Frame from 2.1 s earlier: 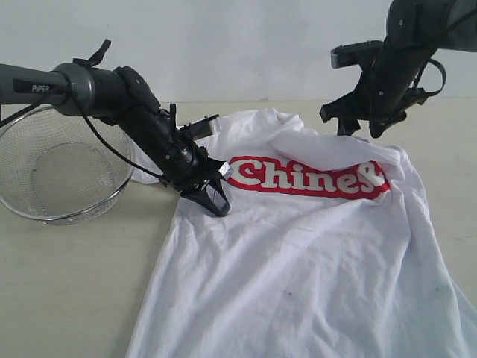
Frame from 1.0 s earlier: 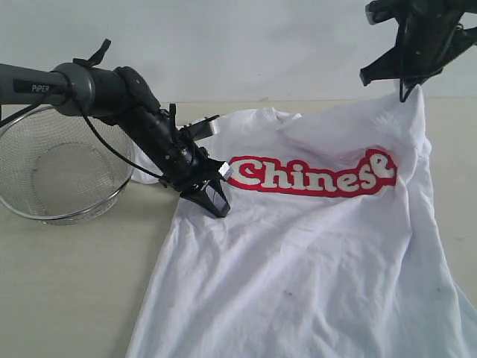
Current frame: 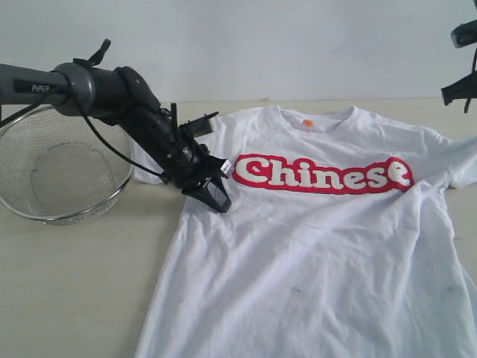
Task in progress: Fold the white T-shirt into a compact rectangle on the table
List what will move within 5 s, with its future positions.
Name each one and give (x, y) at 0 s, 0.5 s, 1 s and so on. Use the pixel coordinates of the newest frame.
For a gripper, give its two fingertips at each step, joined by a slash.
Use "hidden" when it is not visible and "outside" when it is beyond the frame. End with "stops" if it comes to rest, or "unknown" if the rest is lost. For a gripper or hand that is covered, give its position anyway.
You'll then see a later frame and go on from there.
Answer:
robot's left gripper: (229, 211)/(231, 211) (242, 210)/(244, 210) (243, 190)/(245, 190) (245, 133)/(247, 133) (241, 146)/(243, 146) (228, 147)/(230, 147) (225, 130)/(227, 130) (212, 93)/(214, 94) (220, 198)/(222, 198) (233, 207)/(235, 208) (233, 206)/(235, 206)
robot's right gripper: outside (476, 136)/(476, 136) outside (464, 160)/(464, 160) (461, 181)/(461, 181) outside outside outside outside outside outside

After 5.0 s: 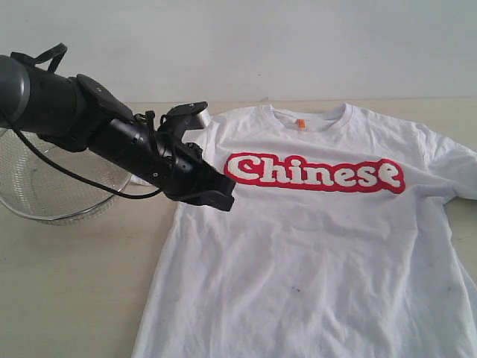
wire mesh basket: (64, 164) (64, 164) (64, 164) (64, 164) (64, 164) (64, 164) (64, 164) (64, 164) (64, 164) (64, 164) (61, 151)
robot's left gripper: (233, 206)/(235, 206) (233, 206)/(235, 206) (233, 206)/(235, 207) (234, 205)/(236, 206) (234, 201)/(236, 201) (251, 185)/(253, 185) (247, 189)/(249, 190) (242, 191)/(244, 192) (206, 151)/(208, 152) (139, 209)/(141, 210) (67, 217)/(70, 218)
robot's right gripper: outside (471, 151)/(471, 151) (382, 161)/(382, 161) (382, 176)/(382, 176) (368, 165)/(397, 171) (420, 111)/(421, 111) (413, 155)/(413, 155) (405, 138)/(405, 138) (428, 120)/(428, 120) (388, 156)/(388, 156) (382, 154)/(382, 154)

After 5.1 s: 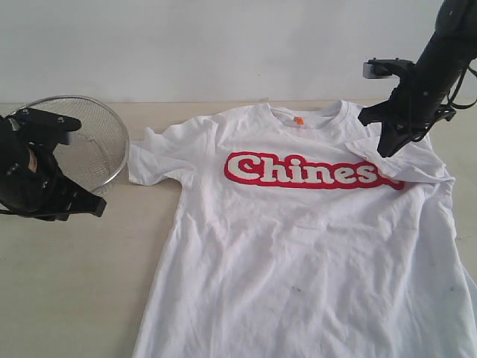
wire mesh basket: (60, 148) (64, 131) (66, 124) (66, 124) (64, 123) (61, 121) stops
robot's left gripper: (63, 215)/(66, 215) (82, 176)/(84, 177) (126, 187)/(128, 187) (120, 167)/(122, 166) (112, 177)/(118, 176) (114, 170)/(140, 165) (153, 161)/(156, 161) (208, 126)/(210, 127) (233, 199)/(235, 200) (233, 189)/(235, 190) (191, 178)/(214, 192)
robot's right gripper: (382, 154)/(382, 154) (382, 152)/(382, 152) (388, 136)/(388, 136) (398, 151)/(398, 151) (389, 144)/(389, 144) (389, 144)/(389, 144) (389, 147)/(389, 147) (389, 147)/(389, 147) (380, 139)/(380, 139) (314, 108)/(314, 108) (300, 114)/(300, 114)

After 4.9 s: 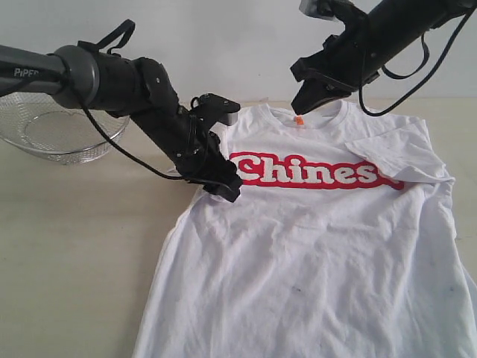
robot's left gripper: (218, 185)/(239, 200) (147, 144)/(165, 153) (170, 145)/(172, 146) (151, 135)/(153, 135) (147, 164)/(149, 163) (137, 180)/(152, 164) (144, 175)/(162, 136) (151, 185)/(164, 149) (163, 144)/(164, 142) (234, 126)/(236, 125) (274, 172)/(276, 172)
robot's right gripper: (295, 109)/(295, 109) (302, 114)/(302, 114) (302, 124)/(302, 124) (307, 129)/(307, 129) stops

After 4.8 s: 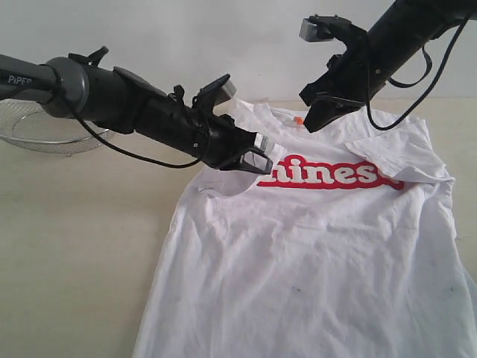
white T-shirt: (311, 243) (311, 243) (311, 243) (311, 243) (308, 244) (301, 246) (297, 250) (295, 248) stops
robot's left gripper: (273, 167)/(275, 167) (268, 178)/(291, 176) (232, 158)/(235, 158) (216, 178)/(218, 178) (201, 195)/(203, 195) (192, 202)/(194, 202) (183, 218)/(185, 218) (163, 193)/(166, 194) (179, 134)/(181, 134) (219, 156)/(221, 156) (219, 165)/(221, 165)
robot's right gripper: (308, 127)/(308, 127) (307, 126)/(307, 126) (283, 125)/(283, 125) (260, 148)/(260, 148) (245, 97)/(245, 97) (216, 124)/(216, 124) (218, 145)/(218, 145) (228, 131)/(228, 131) (269, 133)/(269, 133) (345, 96)/(345, 96) (372, 159)/(372, 159)

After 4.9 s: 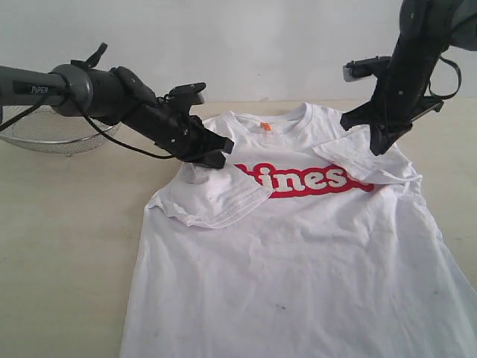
robot's left gripper: (224, 165)/(226, 165) (210, 154)/(212, 154) (197, 115)/(199, 116) (138, 142)/(140, 143) (70, 285)/(73, 285) (132, 269)/(134, 269) (127, 275)/(129, 274) (119, 278)/(121, 278) (120, 284)/(123, 284) (120, 284)/(123, 284) (125, 284)/(127, 283)
robot's right gripper: (375, 152)/(375, 152) (364, 170)/(364, 170) (367, 107)/(367, 107) (430, 139)/(430, 139) (466, 299)/(466, 299) outside outside outside outside outside outside

